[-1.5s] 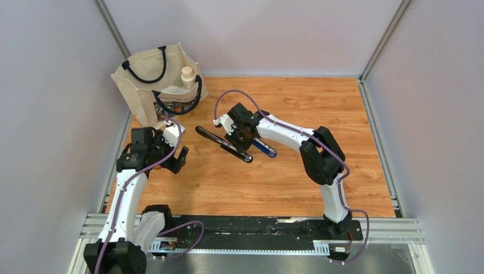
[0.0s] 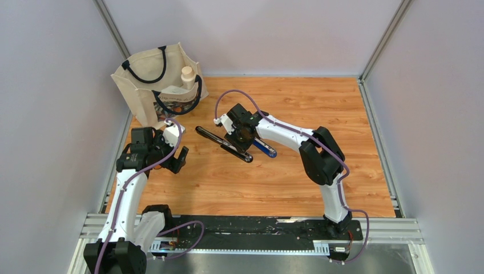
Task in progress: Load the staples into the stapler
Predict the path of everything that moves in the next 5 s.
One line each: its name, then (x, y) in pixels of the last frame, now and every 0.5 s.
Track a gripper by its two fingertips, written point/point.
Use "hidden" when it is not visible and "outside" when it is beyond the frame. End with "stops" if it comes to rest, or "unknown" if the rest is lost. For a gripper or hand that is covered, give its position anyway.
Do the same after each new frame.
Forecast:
silver staple strip: hidden hidden hidden (303, 132) (303, 132) hidden hidden (303, 132) (299, 129) (287, 129) (276, 139)
robot's right gripper: (241, 151)/(243, 147) (240, 152)/(244, 147) (248, 136)/(254, 129) (293, 123)/(301, 118) (302, 132)/(307, 126) (302, 134)/(307, 129) (301, 133)/(304, 130) (302, 133)/(303, 131) (300, 130)/(302, 129) (280, 127)/(282, 126) (263, 138)/(265, 137)

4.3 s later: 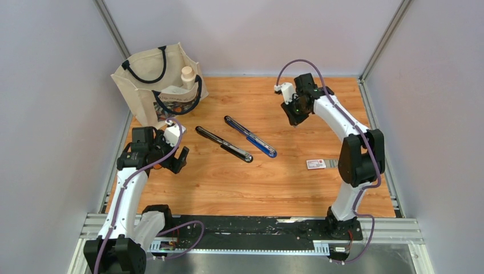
silver staple strip: (295, 126) (279, 136) (269, 146) (268, 147) (268, 147) (268, 148) (268, 148) (268, 148) hidden (268, 148) (268, 148)
robot's left gripper: (169, 152)/(185, 163) (169, 152)/(185, 163) (169, 152)/(185, 163) (169, 152)/(185, 163) (169, 152)/(185, 163) (169, 152)/(185, 163) (169, 152)/(185, 163) (169, 152)/(185, 163) (182, 122)/(197, 137) (204, 109)/(217, 120) (210, 106)/(222, 115)
robot's right gripper: (291, 124)/(293, 122) (265, 138)/(267, 136) (265, 144)/(267, 143) (265, 145)/(267, 143) (265, 145)/(267, 143) (266, 145)/(267, 143) (266, 146)/(268, 143) (266, 148)/(270, 143) (270, 152)/(272, 148) stops

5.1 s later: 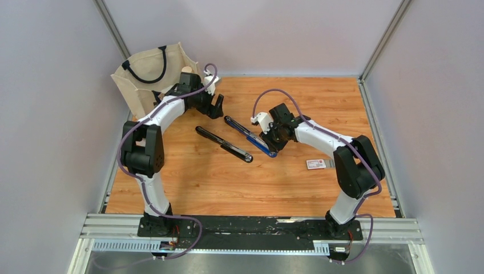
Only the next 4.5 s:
robot's left gripper: (210, 107)/(223, 114) (215, 106)/(228, 113) (217, 112)/(230, 117) (220, 118)/(233, 122) (224, 119)/(235, 121) (225, 121)/(235, 123) (223, 120)/(233, 121) (226, 114)/(236, 116) (244, 109)/(253, 112) (247, 114)/(257, 117)

